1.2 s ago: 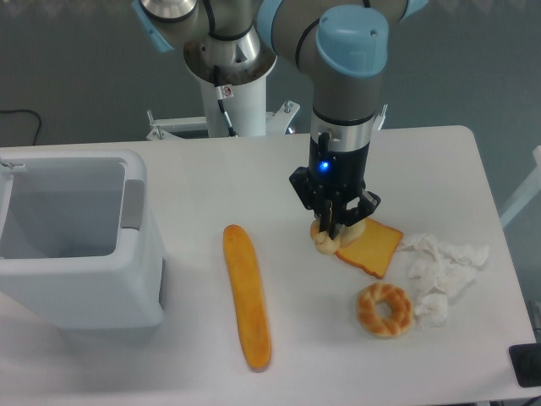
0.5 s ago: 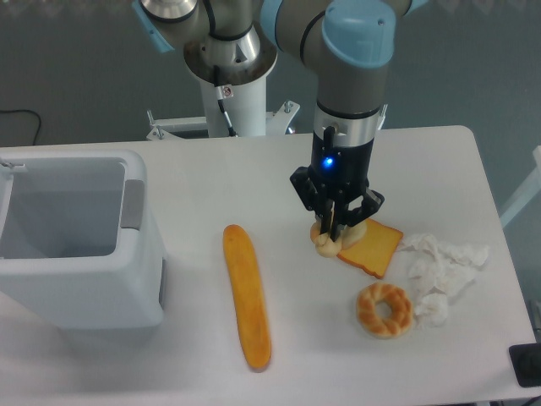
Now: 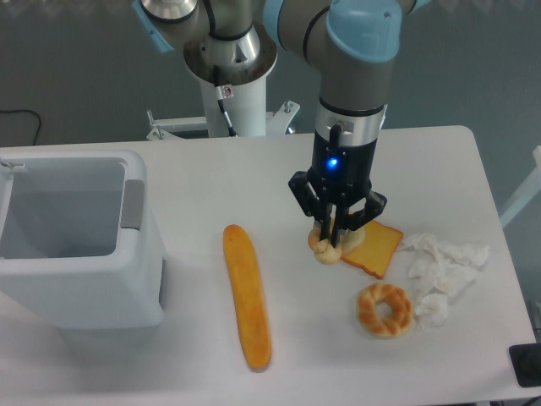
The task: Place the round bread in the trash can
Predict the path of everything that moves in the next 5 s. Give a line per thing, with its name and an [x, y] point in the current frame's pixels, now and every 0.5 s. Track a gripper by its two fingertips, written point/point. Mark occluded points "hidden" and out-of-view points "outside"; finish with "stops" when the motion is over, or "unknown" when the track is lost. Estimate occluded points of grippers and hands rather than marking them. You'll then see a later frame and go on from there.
pale knotted round bread: [336, 242] [324, 241] [268, 222] [209, 206] [138, 198] [79, 193] [49, 191] [44, 191] hidden hidden [114, 250]
gripper: [328, 242]/[328, 242] [319, 245]/[319, 245] [277, 217]/[277, 217] [207, 206]/[207, 206] [124, 190]/[124, 190] [66, 193]/[62, 191] [41, 190]/[37, 188] [45, 194]/[24, 183] [64, 197]/[7, 167] [75, 196]/[12, 164] [182, 195]/[123, 174]

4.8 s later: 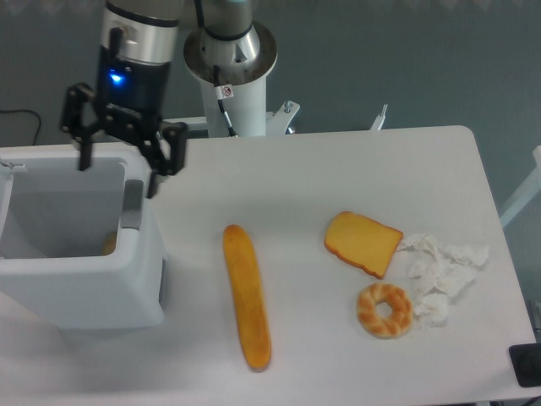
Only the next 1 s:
gripper: [149, 196]/[87, 170] [240, 204]/[191, 184] [284, 205]/[237, 187]

